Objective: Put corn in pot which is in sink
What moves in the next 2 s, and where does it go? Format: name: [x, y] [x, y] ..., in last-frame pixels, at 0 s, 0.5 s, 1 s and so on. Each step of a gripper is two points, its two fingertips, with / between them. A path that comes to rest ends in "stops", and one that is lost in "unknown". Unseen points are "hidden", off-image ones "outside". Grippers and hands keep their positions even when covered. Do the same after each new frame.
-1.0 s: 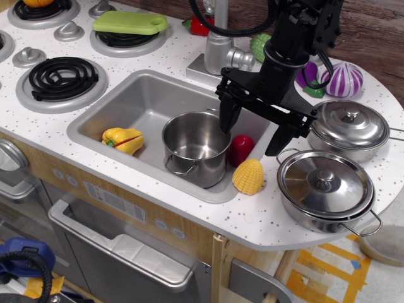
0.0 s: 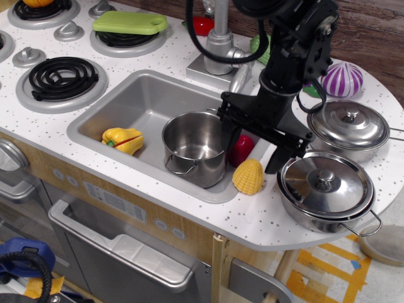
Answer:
yellow toy corn: [248, 177] [247, 176] [243, 171] [194, 131] [182, 141]
black gripper: [226, 150]/[270, 172] [224, 164]/[263, 184] [227, 167]/[256, 182] [183, 124]/[204, 143] [162, 97]/[186, 122]

